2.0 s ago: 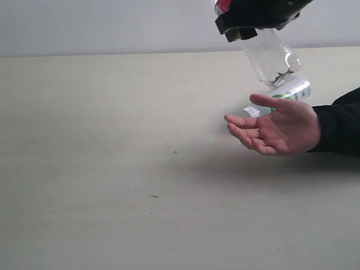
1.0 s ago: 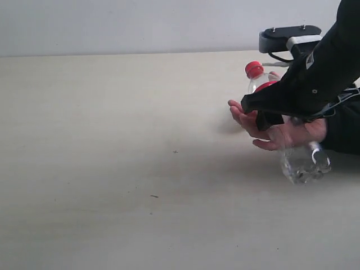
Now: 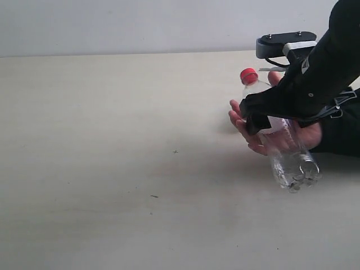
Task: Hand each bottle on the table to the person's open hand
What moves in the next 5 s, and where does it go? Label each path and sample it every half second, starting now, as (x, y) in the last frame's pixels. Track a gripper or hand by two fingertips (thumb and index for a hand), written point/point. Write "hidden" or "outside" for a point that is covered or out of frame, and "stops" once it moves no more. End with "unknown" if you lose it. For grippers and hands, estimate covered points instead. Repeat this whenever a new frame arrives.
clear cola bottle with red label: (277, 130) (286, 118) hidden hidden hidden hidden hidden hidden hidden hidden hidden
person's hand: (271, 74)/(231, 101) (275, 61)/(247, 88) outside outside outside outside outside outside (263, 67)/(223, 98) (258, 77)/(218, 108) (255, 84)/(218, 115)
robot's right gripper: (249, 130)/(298, 123) (280, 37)/(341, 32) outside outside outside outside outside outside outside outside outside

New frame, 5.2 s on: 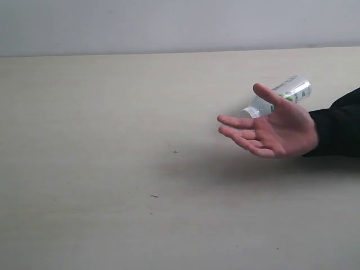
white bottle with green label: (278, 101) (278, 101) (278, 101) (278, 101) (278, 101) (278, 101) (277, 100) (273, 99) (273, 97) (276, 79) (281, 49)
person's hand: (255, 86)/(218, 118) (252, 88)/(217, 116) (252, 89)/(216, 118) (253, 90)/(214, 122) (253, 91)/(215, 123) (253, 92)/(215, 123) stops
robot's right gripper: outside outside (301, 42)/(302, 42) (284, 62)/(319, 66) (289, 61)/(327, 78) (267, 81)/(299, 101) (263, 90)/(294, 108) (262, 86)/(292, 104) (262, 88)/(292, 105) (262, 94)/(284, 107) (258, 47)/(279, 63)

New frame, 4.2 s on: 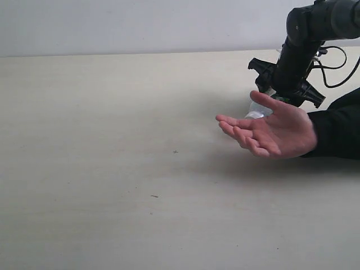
white bottle with green label: (273, 97) (278, 67) (283, 37) (289, 16) (298, 39) (300, 83) (296, 111) (288, 121) (281, 125) (275, 127) (269, 127)
person's hand: (251, 93)/(217, 117) (251, 93)/(216, 116) (251, 93)/(216, 115) (251, 92)/(217, 111) (252, 89)/(218, 107) (255, 89)/(220, 111) (258, 93)/(222, 113) (261, 94)/(224, 111) (263, 93)/(227, 109) (264, 90)/(231, 107) (264, 86)/(234, 105)
robot's right gripper: (263, 96)/(287, 110) (259, 86)/(280, 101) (261, 17)/(284, 32) (264, 11)/(293, 18) (257, 4)/(289, 7) (268, 73)/(300, 72) (264, 99)/(295, 100) (256, 119)/(286, 119) (247, 124)/(274, 122) (244, 121)/(274, 119) (241, 120)/(276, 117)

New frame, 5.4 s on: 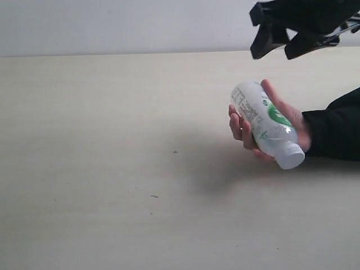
white bottle with green label: (266, 123) (325, 25) hidden hidden hidden hidden hidden hidden hidden hidden hidden
person's hand: (264, 82)/(231, 106) (348, 5)/(301, 39) outside outside outside outside outside outside outside outside outside
robot's right gripper: (254, 52)/(287, 53) (352, 82)/(353, 82) outside outside outside outside outside outside outside outside outside

